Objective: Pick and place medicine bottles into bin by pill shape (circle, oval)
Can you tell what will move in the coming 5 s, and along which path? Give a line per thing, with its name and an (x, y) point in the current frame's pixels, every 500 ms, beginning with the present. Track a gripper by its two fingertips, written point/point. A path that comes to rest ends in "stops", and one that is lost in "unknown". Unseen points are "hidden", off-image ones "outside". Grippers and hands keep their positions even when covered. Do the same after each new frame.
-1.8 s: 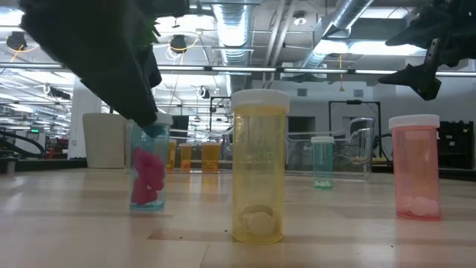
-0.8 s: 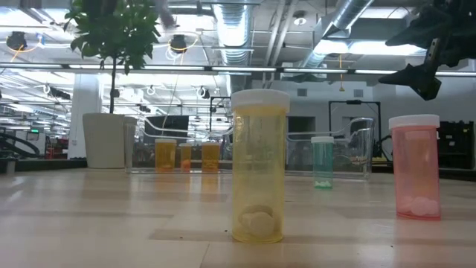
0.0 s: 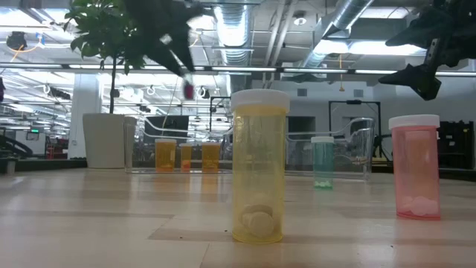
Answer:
blue bottle with magenta pills: (188, 86) (202, 134) (202, 146) (203, 153) stops
robot's left gripper: (184, 77)/(192, 73) (199, 124)/(208, 124) (200, 135)/(208, 135) (200, 145)/(208, 145) (201, 148)/(210, 148) (200, 144)/(217, 145) (218, 107)/(233, 103) (290, 52)/(304, 35) (331, 106)/(348, 90) (323, 136)/(341, 130) (319, 143)/(332, 139)
robot's right gripper: (387, 47)/(380, 80) (388, 51)/(381, 83) (389, 54)/(382, 86) (389, 55)/(383, 86) (389, 57)/(384, 88) (389, 57)/(384, 88) (389, 57)/(383, 88) (389, 57)/(384, 88) (391, 64)/(386, 94) stops

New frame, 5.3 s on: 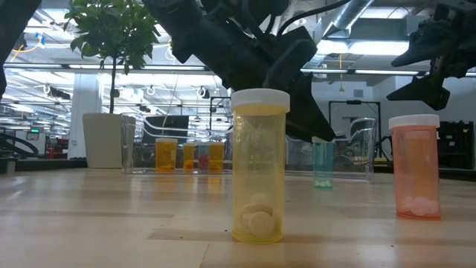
teal bottle with white pills: (323, 162) (323, 158) (307, 78) hidden (298, 136) (299, 142) (301, 151) (310, 155) (318, 157) stops
robot's left gripper: (321, 143)/(331, 140) (322, 142)/(330, 139) (306, 66)/(314, 58) (276, 71)/(282, 66) (290, 112)/(297, 109) (296, 136)/(303, 134) (308, 118)/(316, 117) (316, 130)/(322, 129) (316, 148)/(322, 148) (311, 148)/(323, 148) (315, 115)/(328, 113)
robot's right gripper: (392, 67)/(388, 97) (392, 67)/(388, 97) (392, 67)/(388, 97) (392, 67)/(388, 96) (394, 71)/(390, 100) (395, 73)/(391, 102) (395, 73)/(391, 102) (395, 73)/(391, 102) (395, 74)/(391, 102) (396, 77)/(393, 105) (396, 77)/(393, 105)

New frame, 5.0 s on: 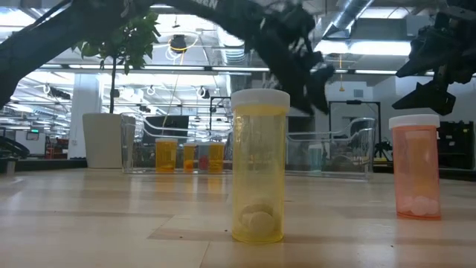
slim amber pill bottle: (419, 160) (419, 160) (419, 160) (419, 160) (419, 160) (419, 160) (384, 119) (315, 82) (302, 113) (303, 140) (303, 146)
robot's left gripper: (315, 115)/(328, 113) (345, 81)/(358, 69) (406, 80)/(430, 61) (430, 110)/(467, 100) (423, 136)/(455, 131) (422, 141)/(440, 139) (405, 124)/(420, 119) (313, 73)/(321, 71) (302, 109)/(309, 108) (301, 129)/(309, 129) (299, 139)/(308, 139)

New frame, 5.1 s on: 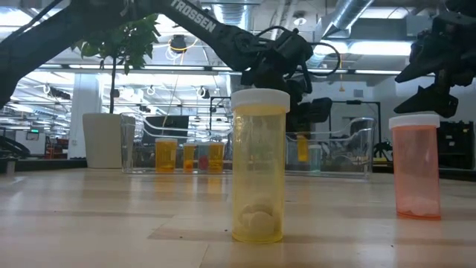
slim amber pill bottle: (303, 147) (328, 126) (352, 131) (344, 154) (331, 156) (329, 157) stops
robot's left gripper: (300, 139)/(308, 139) (324, 113)/(333, 112) (348, 120)/(357, 120) (345, 141)/(354, 141) (329, 142)/(338, 142) (326, 145)/(334, 146) (327, 146)/(335, 147) (327, 144)/(336, 144) (328, 93)/(335, 89) (349, 28)/(356, 12) (372, 40)/outside

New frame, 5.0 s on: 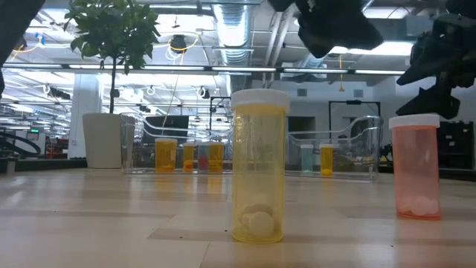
pink pill bottle: (416, 167) (415, 167) (414, 167) (414, 167) (414, 167) (411, 158) (359, 99) (325, 84) (329, 117) (329, 135) (329, 145)
robot's left gripper: (374, 39)/outside (424, 92)/(432, 73) (422, 117)/(439, 105) (423, 117)/(435, 108) (423, 121)/(436, 111) (421, 123)/(428, 118) (359, 48)/(367, 39) (312, 71)/(319, 67) (329, 100)/(337, 98) (328, 123)/(336, 122) (329, 135)/(337, 135)

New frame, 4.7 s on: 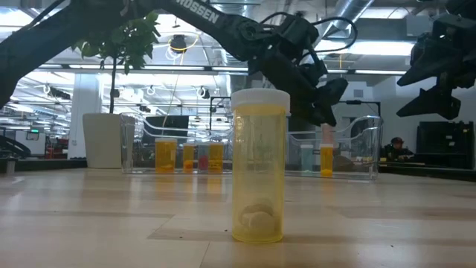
pink pill bottle: (327, 138) (329, 150) (327, 153) (326, 155) (326, 155) (326, 155) (328, 157) stops
robot's left gripper: (327, 124)/(335, 124) (328, 135)/(337, 135) (326, 140)/(334, 140) (324, 141)/(333, 141) (324, 141)/(333, 141) (325, 142)/(335, 141) (326, 142)/(335, 142) (323, 142)/(336, 141) (323, 106)/(334, 104) (307, 16)/outside outside

